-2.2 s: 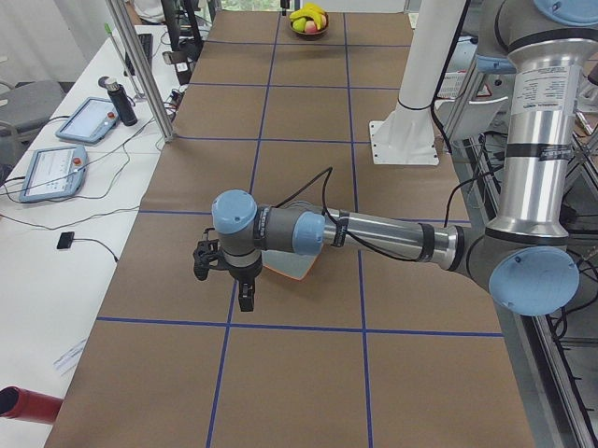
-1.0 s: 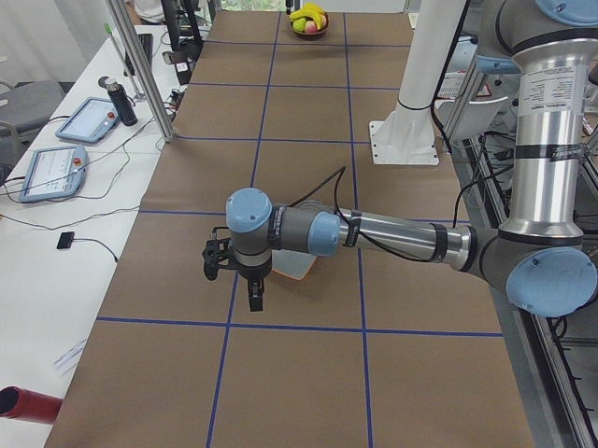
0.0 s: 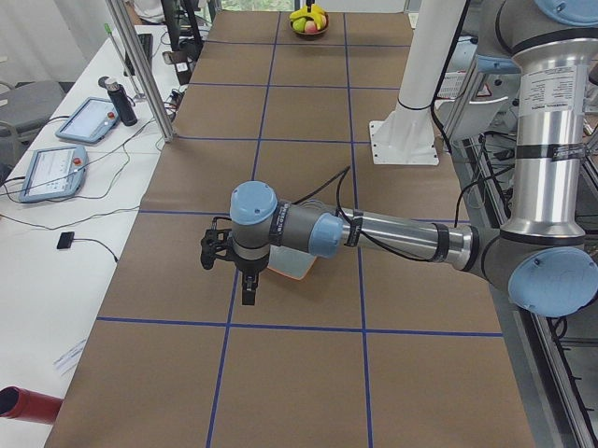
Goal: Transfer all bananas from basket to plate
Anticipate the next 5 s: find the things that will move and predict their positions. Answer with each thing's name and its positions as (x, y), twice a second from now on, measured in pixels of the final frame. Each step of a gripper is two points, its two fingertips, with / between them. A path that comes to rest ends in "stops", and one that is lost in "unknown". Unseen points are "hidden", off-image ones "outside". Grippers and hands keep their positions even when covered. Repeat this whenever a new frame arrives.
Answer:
long yellow banana: (306, 15) (306, 15) (306, 15) (306, 15) (306, 15) (306, 15) (305, 15) (296, 13) (287, 11) (277, 40) (268, 65)
robot's left gripper: (250, 301)/(253, 269) (252, 300)/(256, 268) (252, 297)/(256, 265) (251, 294)/(256, 262) (252, 292)/(256, 260) (251, 291)/(256, 260) (251, 291)/(256, 259) (252, 291)/(256, 259) (243, 284)/(246, 252) (232, 230)/(228, 202) (250, 168)/(241, 146)
robot's right gripper: (309, 11)/(313, 2) (311, 13)/(316, 4) (309, 13)/(315, 5) (309, 14)/(315, 6) (310, 15)/(315, 7) (310, 15)/(315, 8) (310, 14)/(313, 11) (306, 10)/(308, 7) (294, 11)/(296, 8) (275, 39)/(276, 36) (275, 65)/(277, 63)

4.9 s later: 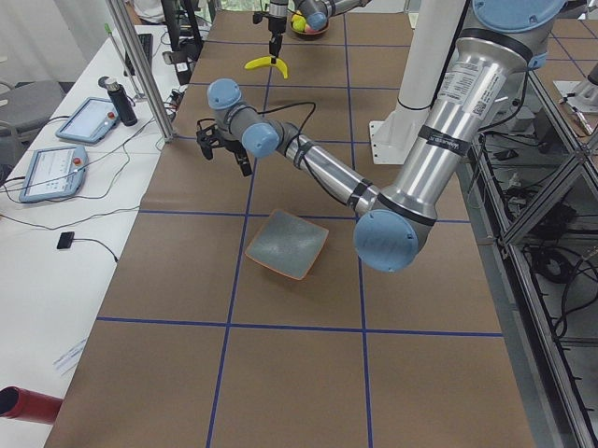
long yellow banana: (267, 64) (277, 71) (287, 78) (291, 83) (291, 86) (290, 89) (290, 89) (290, 89) (290, 100) (290, 113) (284, 163)
robot's left gripper: (247, 174)/(239, 152) (267, 134)/(255, 114) (281, 114)/(273, 93) (285, 104)/(279, 82) (289, 97)/(283, 76) (290, 94)/(284, 74) (290, 94)/(285, 76) (290, 91)/(288, 82) (291, 92)/(288, 84) (288, 114)/(286, 106) (270, 175)/(270, 166)
robot's right gripper: (274, 63)/(276, 61) (286, 76)/(288, 74) (294, 80)/(296, 78) (301, 84)/(302, 82) (302, 85)/(303, 83) (301, 84)/(302, 83) (300, 84)/(301, 83) (300, 84)/(301, 83) (301, 78)/(302, 76) (295, 68)/(298, 65) (284, 60)/(290, 56)

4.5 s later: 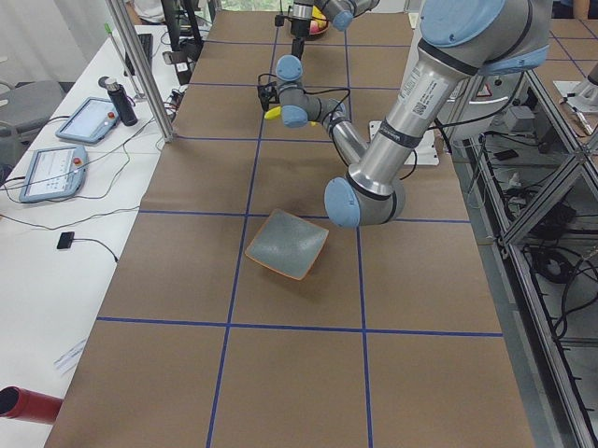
long yellow banana: (290, 114) (284, 166) (278, 218) (277, 242) (280, 241) (283, 240) stops
robot's left gripper: (287, 116)/(285, 108) (270, 179)/(269, 170) (269, 236)/(269, 226) (275, 246)/(274, 237) (278, 245)/(278, 236) (278, 244)/(278, 230) (279, 222)/(279, 203) (280, 214)/(281, 193) stops
robot's right gripper: (294, 68)/(297, 64) (284, 60)/(289, 56) (280, 62)/(287, 57) (280, 63)/(286, 58) (280, 63)/(287, 58) (280, 63)/(287, 58) (279, 53)/(285, 47) (288, 27)/(293, 20) (303, 12)/(309, 6) (312, 12)/(318, 5) (314, 15)/(320, 8)

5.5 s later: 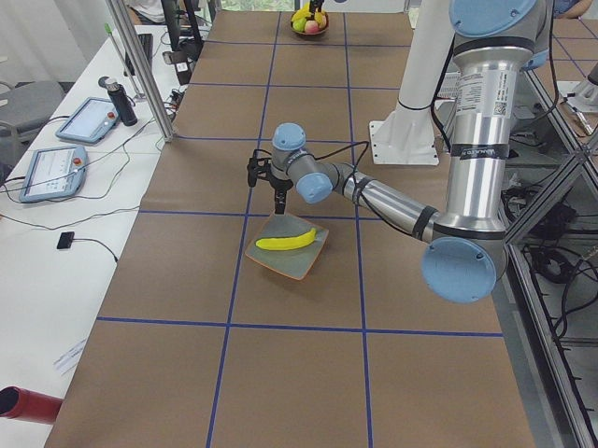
darker yellow banana: (303, 13) (301, 12) (300, 11) (296, 10) (290, 8) (277, 10) (275, 23) (277, 37) (278, 52) (276, 64) (274, 76)
robot's left gripper: (278, 212)/(279, 190) (278, 211)/(279, 189) (278, 210)/(279, 188) (277, 206)/(278, 184) (277, 205)/(277, 183) (268, 190)/(267, 168) (254, 161)/(249, 140) (256, 132)/(246, 113) (261, 104)/(248, 88) (271, 88)/(256, 73) (274, 87)/(260, 72)
robot's right gripper: (313, 17)/(320, 11) (314, 17)/(317, 14) (310, 9)/(313, 6) outside outside (282, 1)/outside (266, 14)/(269, 13) (263, 37)/(267, 37) (272, 55)/(275, 55) (281, 69)/(283, 69) (287, 76)/(289, 76)

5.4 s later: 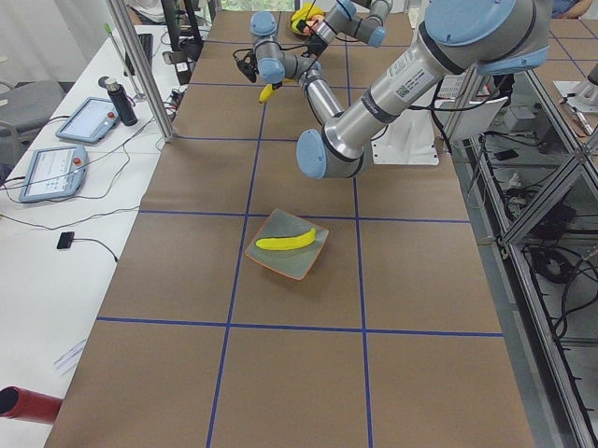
darker yellow banana: (272, 85) (271, 85) (271, 84) (270, 84) (271, 85) (273, 88) (271, 112) (269, 135) (276, 178) (281, 202) (284, 219)
robot's left gripper: (274, 88)/(260, 74) (277, 89)/(263, 75) (278, 90)/(265, 77) (277, 89)/(269, 81) (279, 89)/(273, 82) (279, 90)/(273, 83) (275, 106)/(270, 99) (272, 137)/(267, 129) (274, 188)/(272, 180) (279, 216)/(277, 209) (281, 227)/(279, 221)
robot's right gripper: (288, 77)/(290, 77) (288, 76)/(289, 76) (287, 75)/(288, 75) (287, 75)/(288, 75) (287, 73)/(288, 73) (288, 69)/(290, 70) (288, 60)/(290, 61) (278, 50)/(282, 49) (267, 46)/(272, 42) (263, 43)/(269, 38) (264, 39)/(268, 34)

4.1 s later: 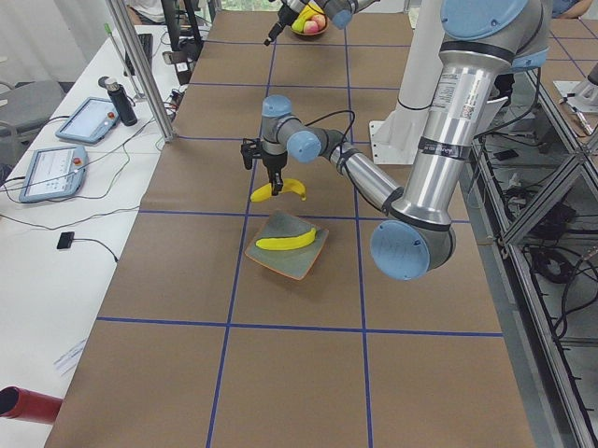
darker yellow banana: (278, 189) (281, 206) (284, 222) (284, 228) (284, 235) stops
robot's left gripper: (275, 195)/(273, 188) (280, 220)/(278, 213) (281, 229)/(279, 222) (278, 230)/(275, 223) (275, 225)/(274, 210) (276, 201)/(277, 184) (279, 191)/(280, 173) (279, 186)/(279, 168) stops
robot's right gripper: (265, 44)/(270, 40) (264, 42)/(269, 37) (264, 39)/(268, 33) (264, 38)/(268, 33) (263, 35)/(268, 30) (274, 25)/(278, 19) (293, 11)/(294, 4) (300, 8)/outside (298, 10)/(295, 2) (300, 12)/(296, 5) (301, 13)/(297, 7)

